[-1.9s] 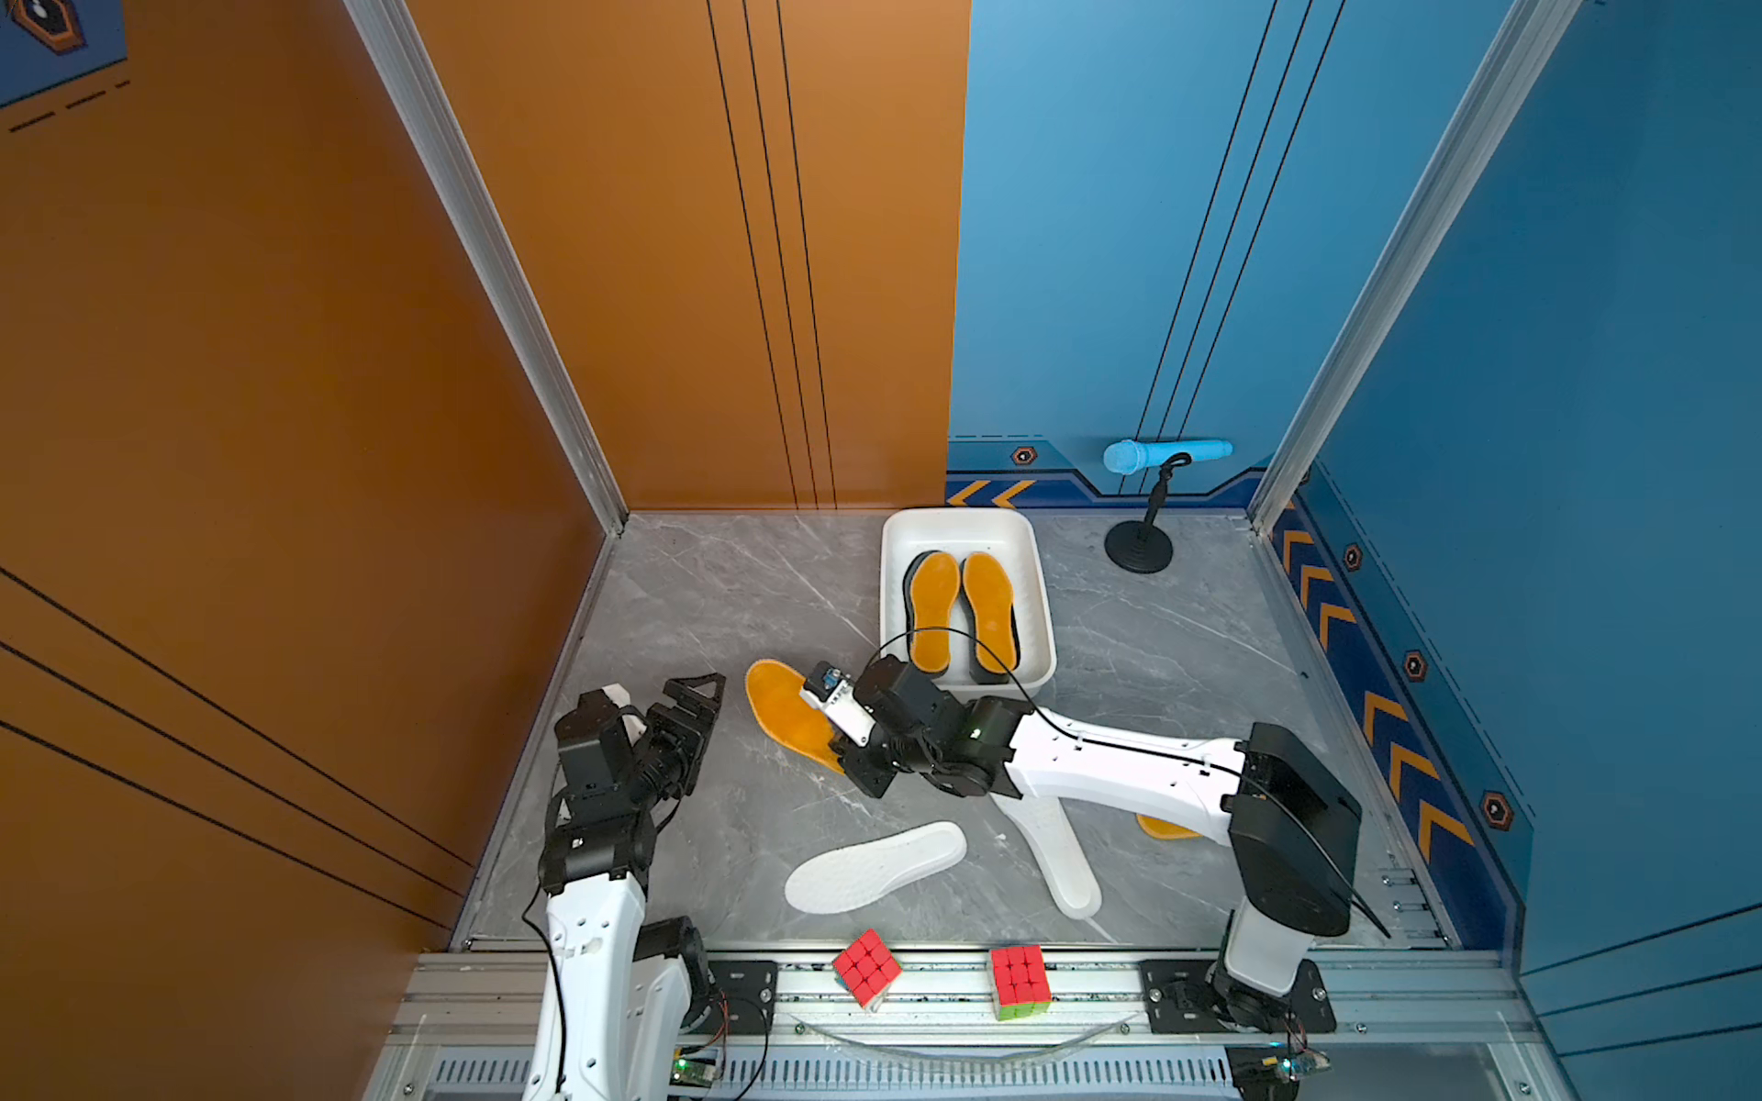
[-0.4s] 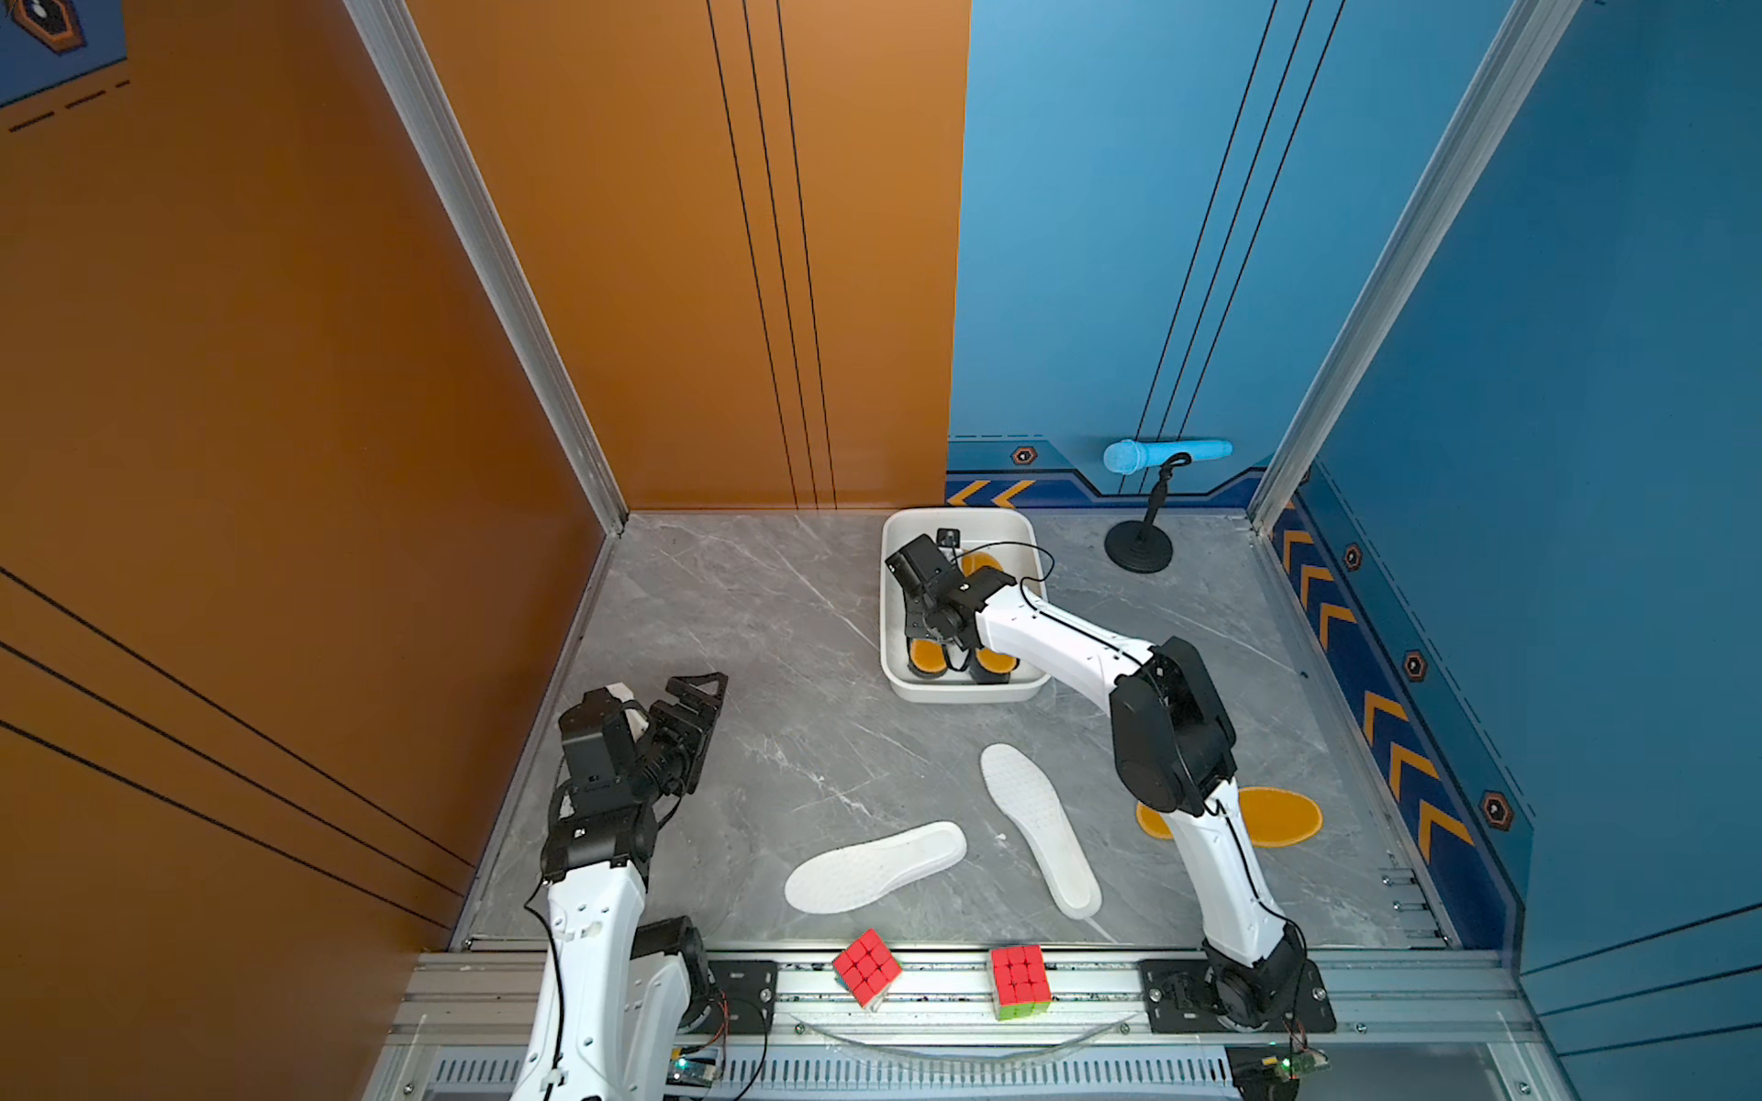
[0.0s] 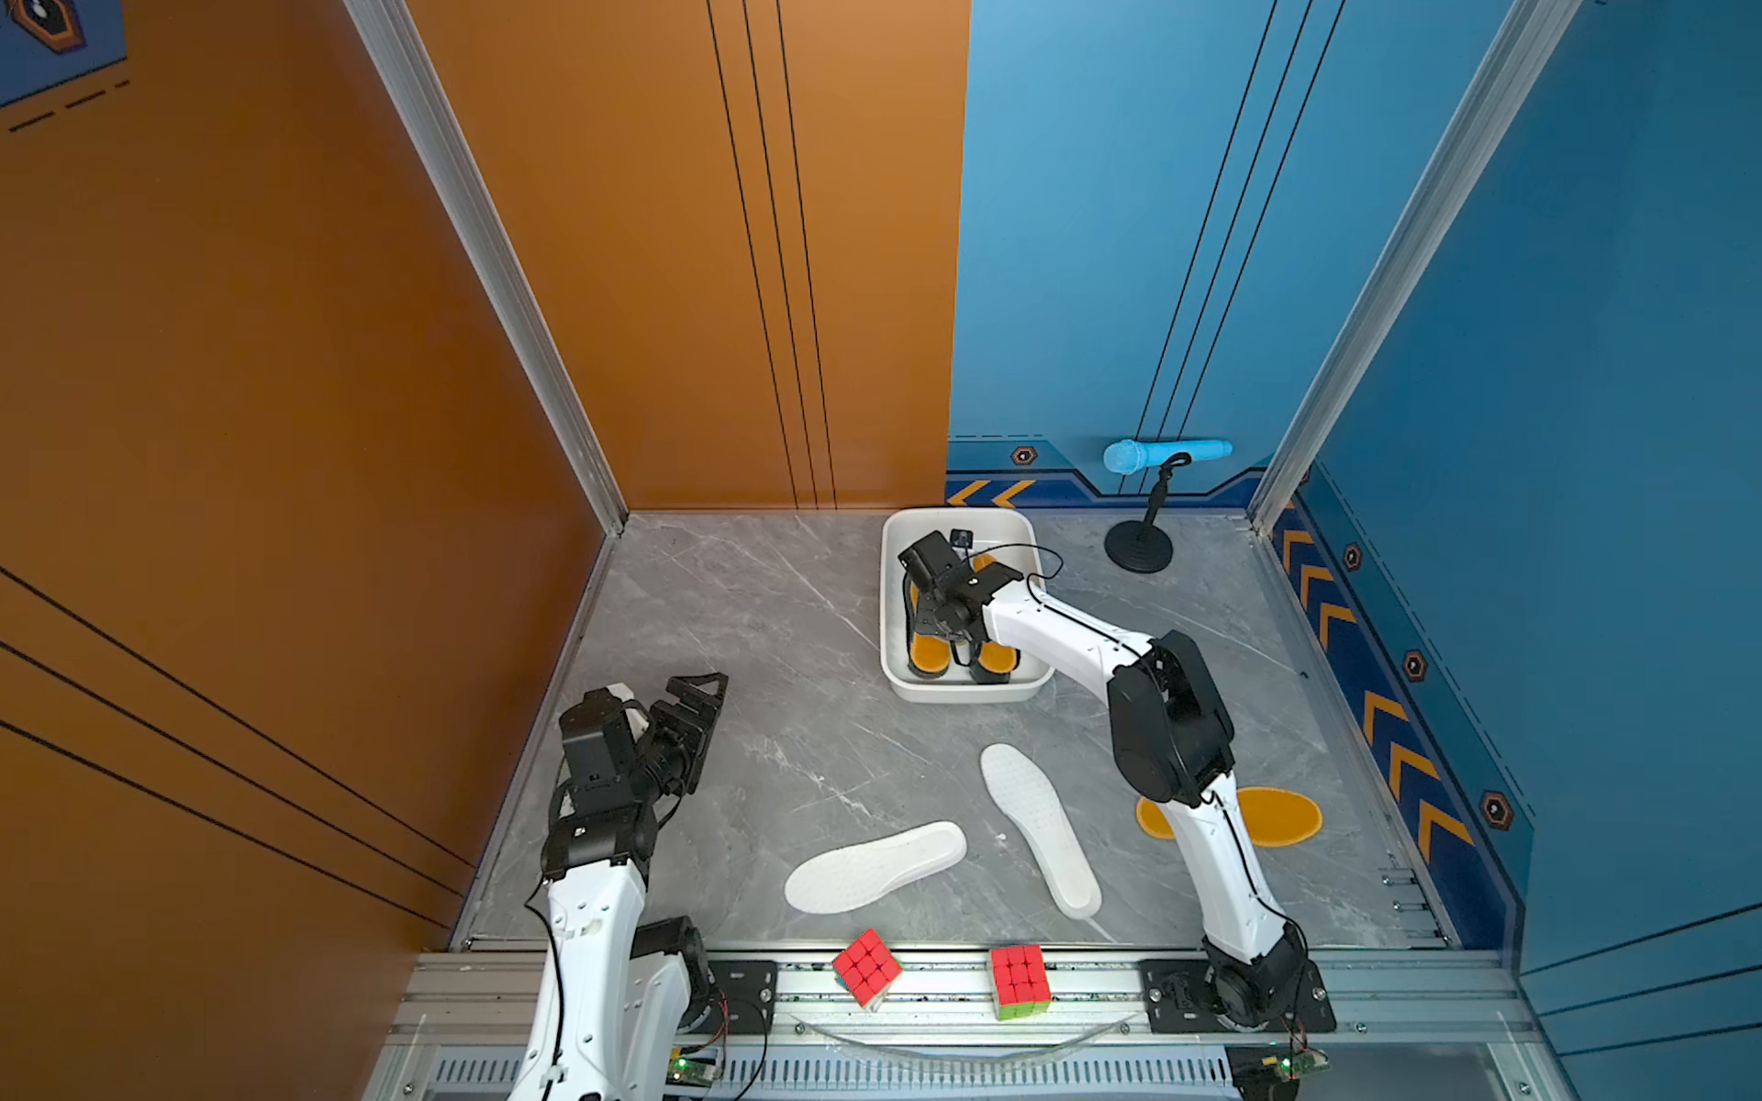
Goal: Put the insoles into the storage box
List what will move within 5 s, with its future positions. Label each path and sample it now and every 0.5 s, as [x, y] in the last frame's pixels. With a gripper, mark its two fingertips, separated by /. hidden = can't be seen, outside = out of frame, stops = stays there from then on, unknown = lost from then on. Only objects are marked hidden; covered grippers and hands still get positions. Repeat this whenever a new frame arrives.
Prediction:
robot's left gripper: [707, 734]/[724, 677] [707, 734]/[725, 677] [708, 734]/[726, 677] [708, 734]/[726, 677] [708, 734]/[726, 677] [708, 734]/[726, 677] [708, 734]/[726, 677] [711, 734]/[729, 677] [735, 717]/[763, 666] [748, 694]/[779, 645] [745, 689]/[775, 640]
robot's right gripper: [946, 615]/[949, 615] [940, 617]/[942, 617] [934, 614]/[941, 614] [935, 609]/[943, 609] [935, 619]/[946, 619] [930, 621]/[946, 620] [926, 620]/[955, 620] [923, 594]/[975, 596] [1062, 622]/[1115, 636] [1192, 768]/[1242, 811] [1182, 765]/[1231, 805]

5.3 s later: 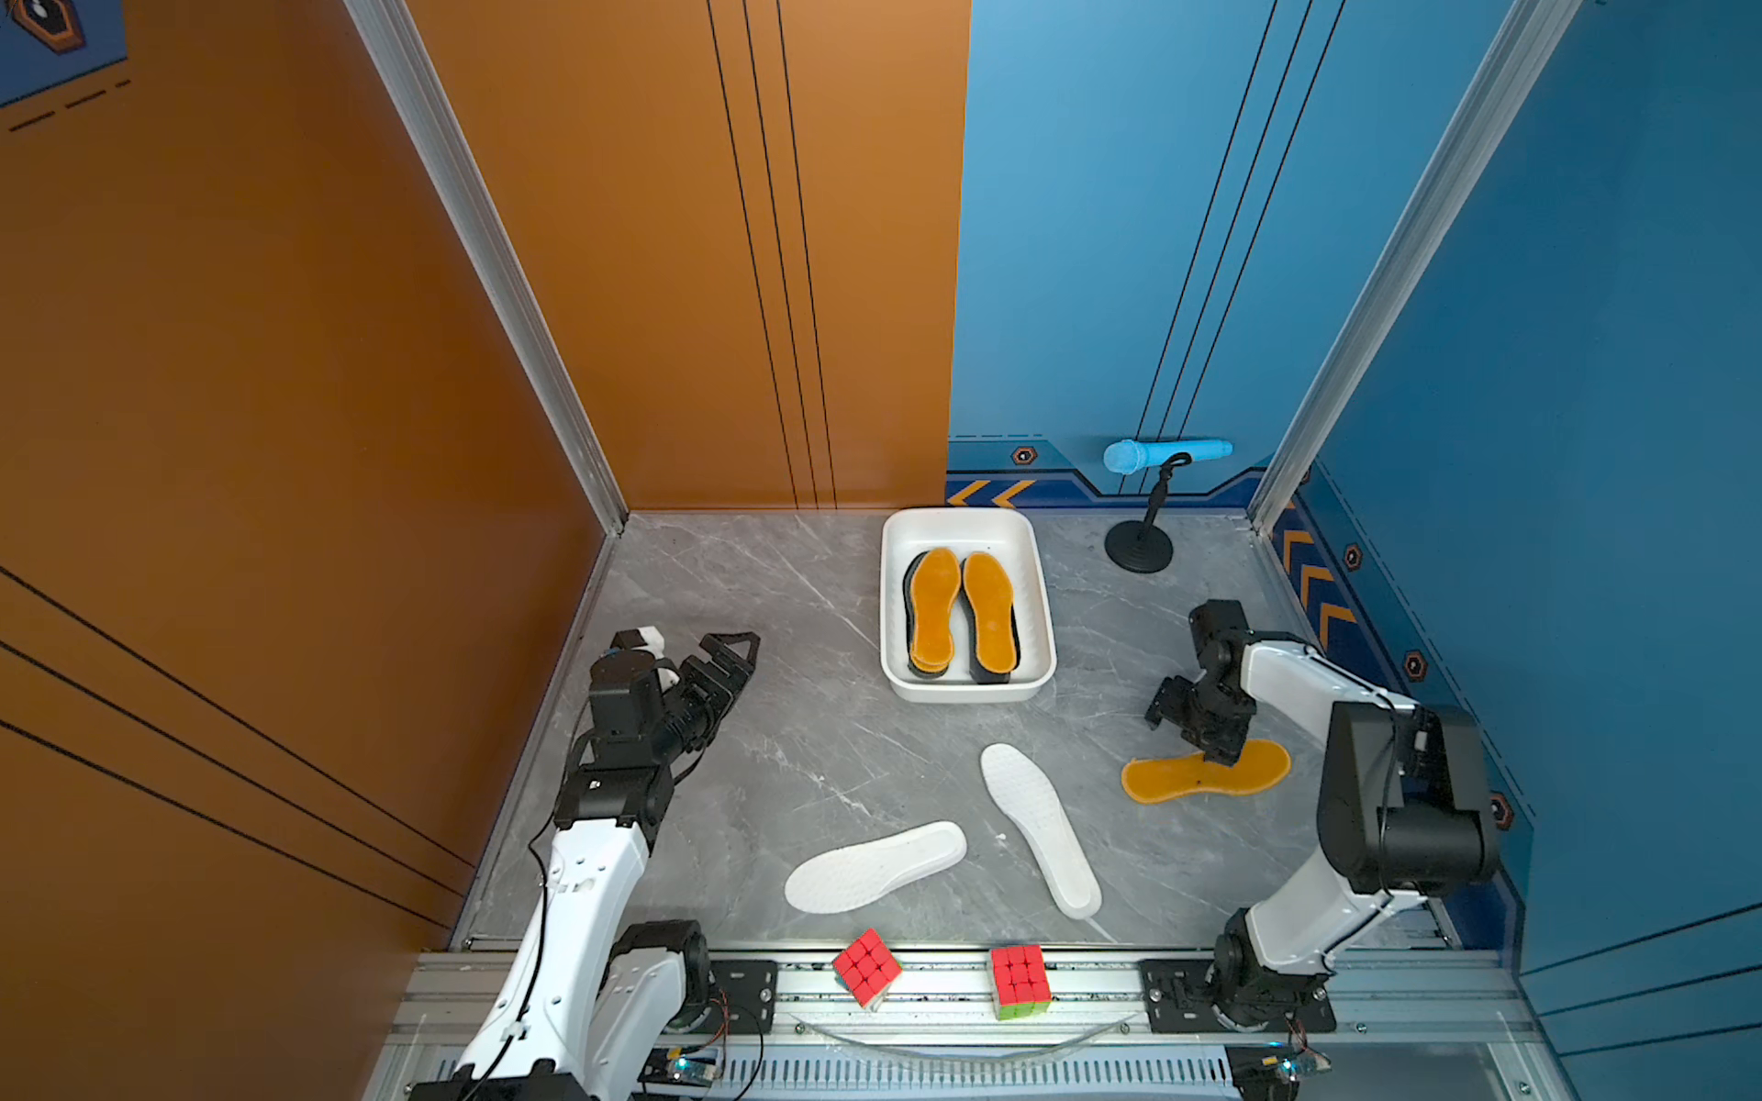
orange insole: [1209, 773] [1162, 738] [1148, 729] [1148, 729] [1151, 724] [1125, 690] [1052, 617] [992, 570] [990, 598] stops
robot's right gripper: [1154, 728]/[1203, 756] [1096, 695]/[1141, 694] [1171, 725]/[1205, 743] [1152, 738]/[1182, 757] [1154, 736]/[1167, 744] [1166, 699]/[1168, 699] [1079, 584]/[1081, 584] [1000, 579]/[1002, 578] [1001, 606]/[1003, 606] [994, 610]/[1010, 611] [989, 604]/[1017, 605]

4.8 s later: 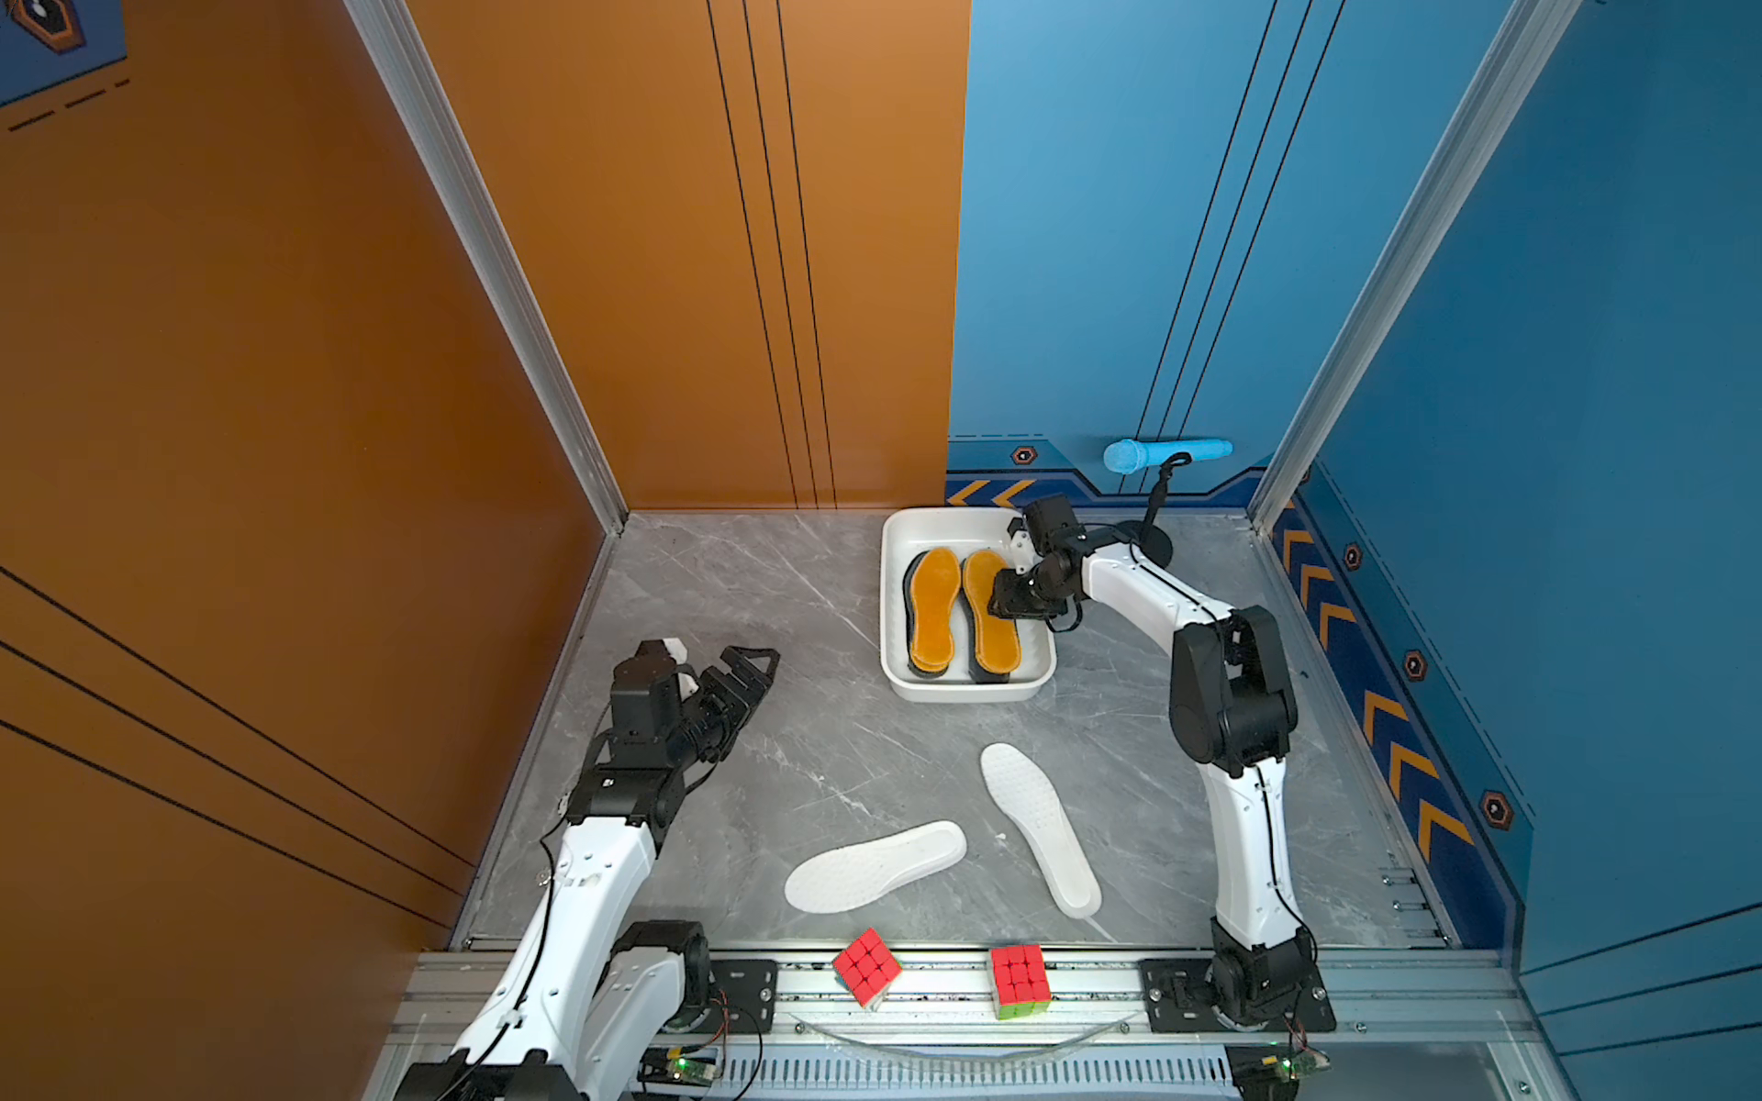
white insole: [873, 867] [873, 867] [873, 867] [873, 867] [873, 867] [871, 867] [876, 857] [889, 814] [892, 799] stops
robot's left gripper: [746, 704]/[776, 655] [750, 705]/[780, 656] [775, 708]/[808, 661] [773, 710]/[800, 659] [761, 712]/[787, 660] [758, 718]/[785, 664] [766, 702]/[798, 648] [769, 700]/[803, 647] [775, 701]/[810, 649] [792, 705]/[826, 655] [810, 727]/[843, 677]
robot's right gripper: [990, 610]/[1014, 611] [992, 582]/[1023, 582] [1012, 693]/[1046, 682] [941, 834]/[961, 799] [887, 847]/[895, 809] [892, 857]/[896, 836] [904, 841]/[905, 839] [924, 805]/[924, 804] [919, 797]/[926, 790] [915, 804]/[932, 787] [925, 825]/[939, 809]

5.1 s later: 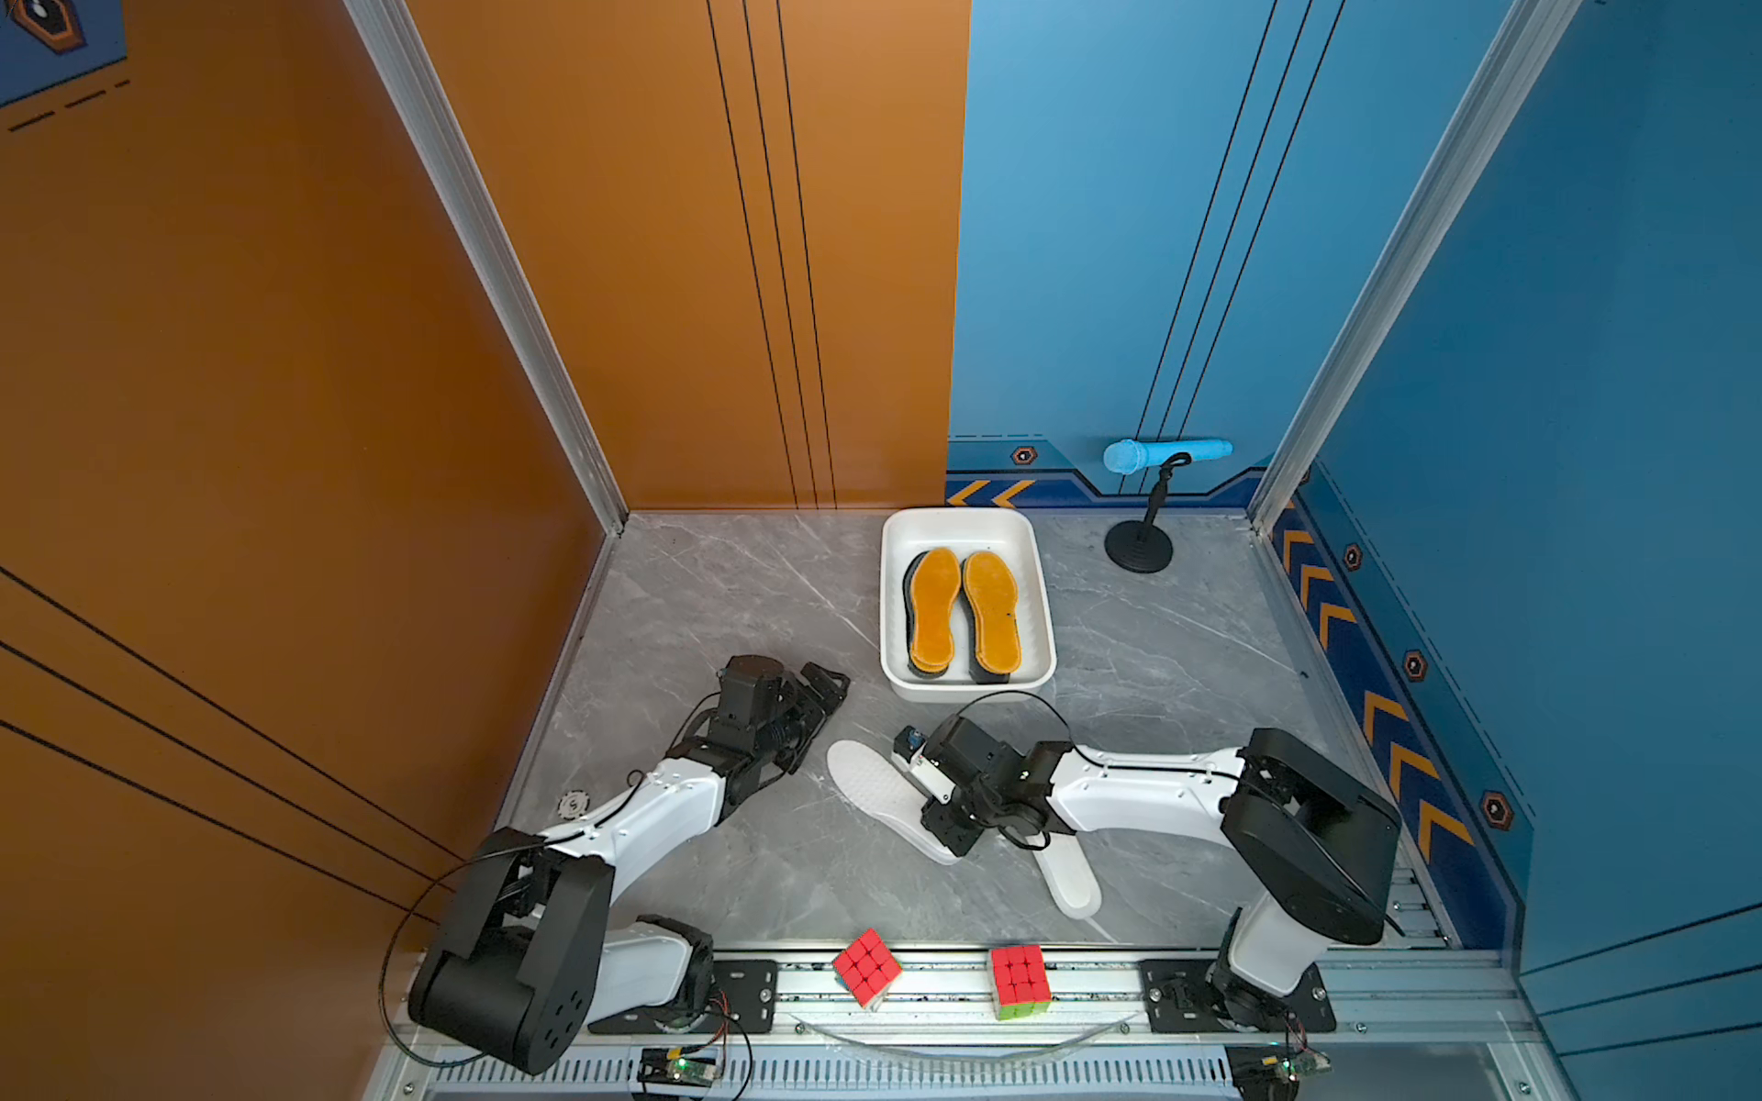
white insole: [892, 798] [881, 809] [892, 772] [918, 637] [939, 541] [933, 574] [933, 595] stops
robot's left gripper: [815, 728]/[848, 679] [815, 719]/[844, 670] [746, 708]/[770, 656] [741, 702]/[767, 648] [749, 663]/[772, 611] [767, 658]/[789, 609] [778, 659]/[801, 610] [791, 650]/[816, 602] [799, 649]/[824, 602] stops
robot's right gripper: [926, 825]/[939, 810] [928, 823]/[929, 822] [931, 798]/[931, 797] [959, 661]/[960, 661] [959, 562]/[960, 562] [948, 617]/[948, 618] [939, 616]/[956, 622] [949, 602]/[979, 609] [1036, 682]/[1073, 682] [1066, 787]/[1100, 786] [1047, 824]/[1076, 819]

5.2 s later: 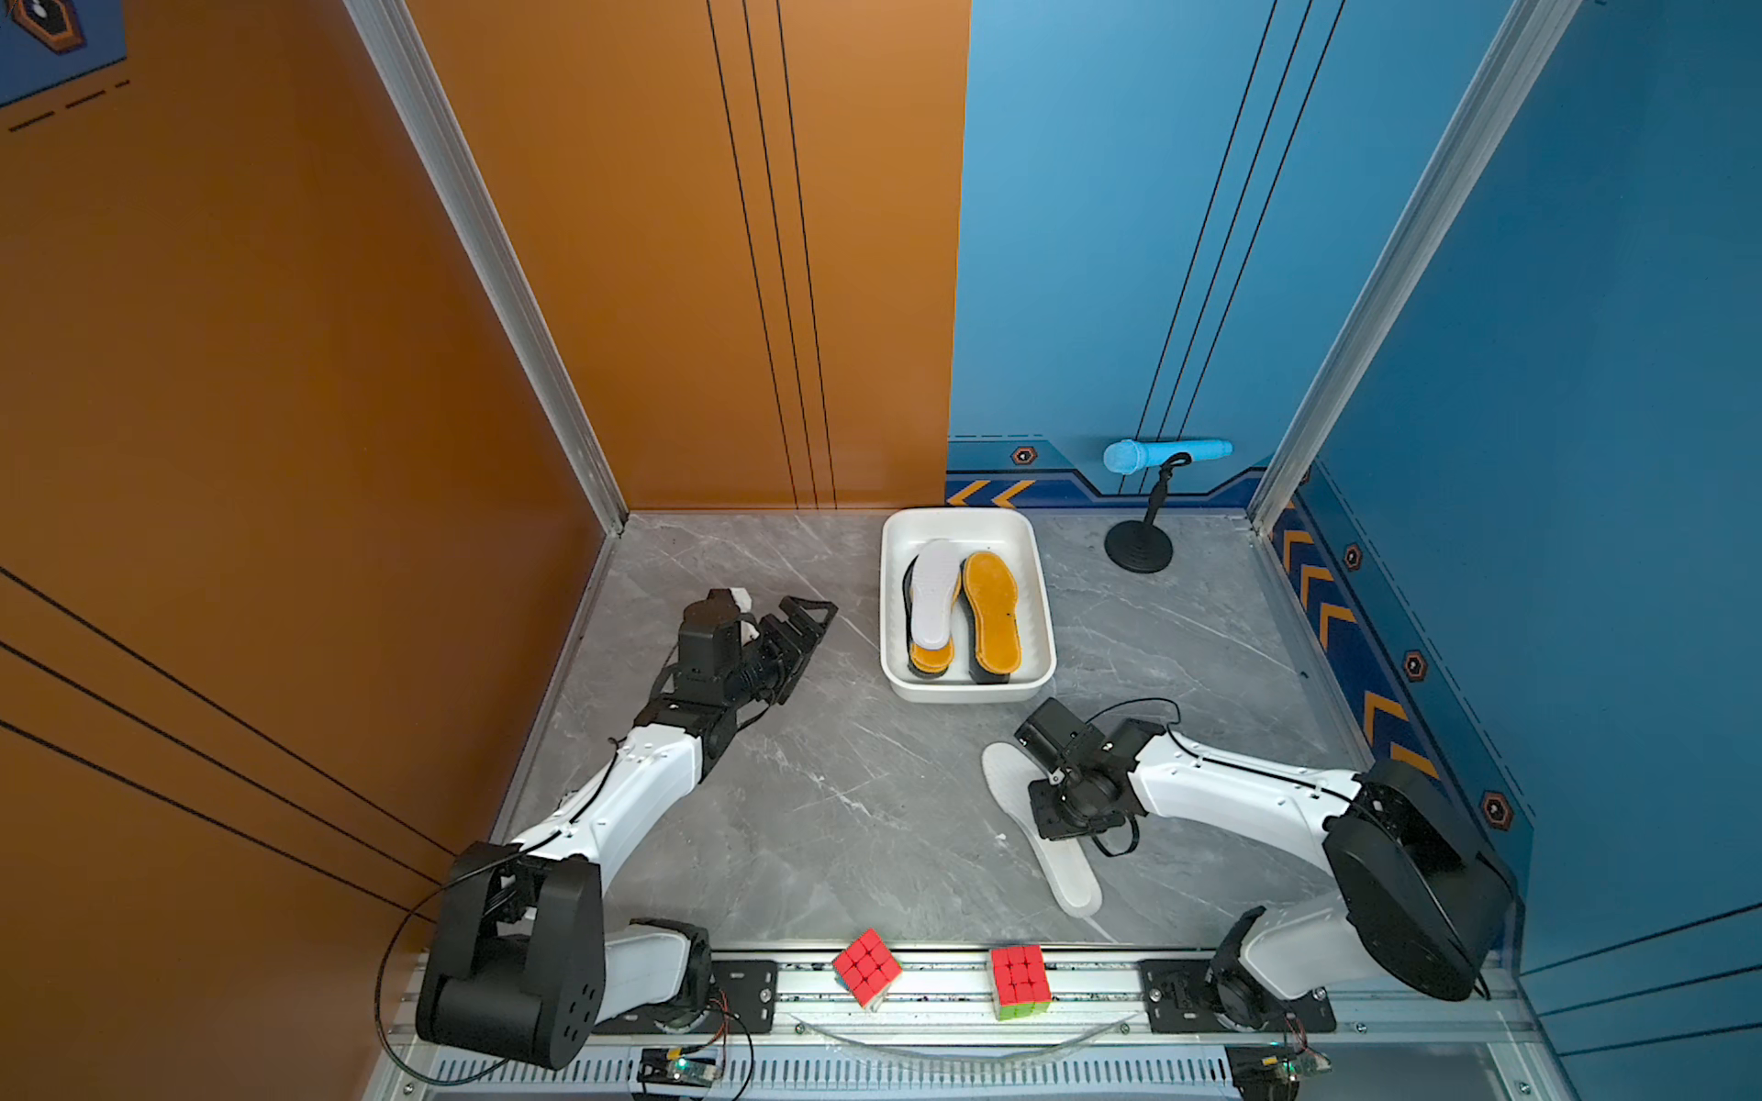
white insole: [1041, 826] [1045, 823] [1046, 795] [1043, 697] [1011, 609] [993, 596] stops
robot's left gripper: [808, 653]/[835, 607] [809, 654]/[836, 607] [809, 653]/[835, 607] [809, 653]/[835, 607] [805, 655]/[833, 609] [797, 654]/[823, 607] [792, 655]/[819, 608] [793, 657]/[820, 610] [753, 647]/[797, 606] [715, 653]/[774, 625] [673, 679]/[741, 658]
robot's right gripper: [1048, 824]/[1065, 821] [1060, 821]/[1061, 821] [1078, 798]/[1079, 798] [1074, 700]/[1076, 700] [1035, 598]/[1036, 599] [1013, 595]/[1013, 595] [1018, 602]/[1019, 602] [1010, 600]/[1027, 605] [1030, 565]/[1056, 570] [1141, 609]/[1174, 610] [1159, 678]/[1192, 682]

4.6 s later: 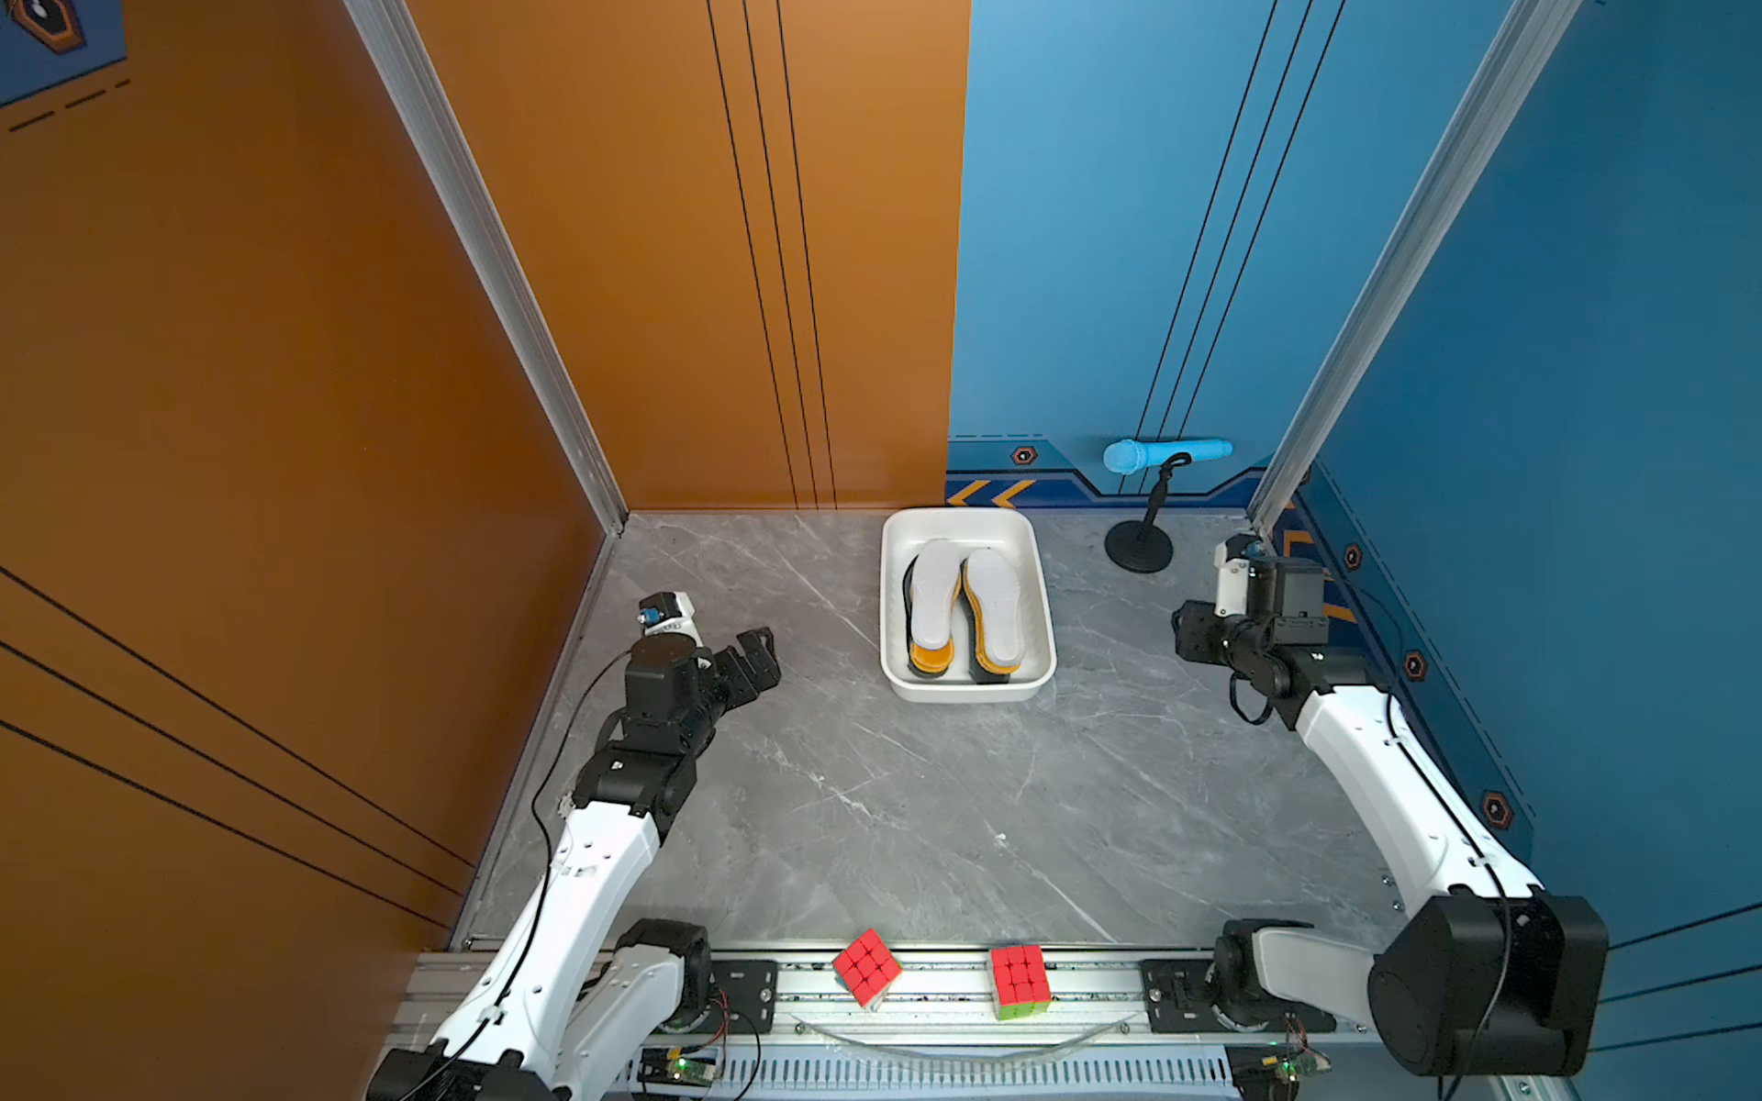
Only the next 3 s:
robot's left gripper: [707, 659]/[768, 633] [669, 682]/[738, 662] [671, 677]/[740, 666] [686, 672]/[754, 668] stops
robot's right gripper: [1171, 618]/[1204, 623] [1155, 677]/[1187, 681] [1146, 669]/[1181, 671] [1150, 661]/[1190, 664] stops

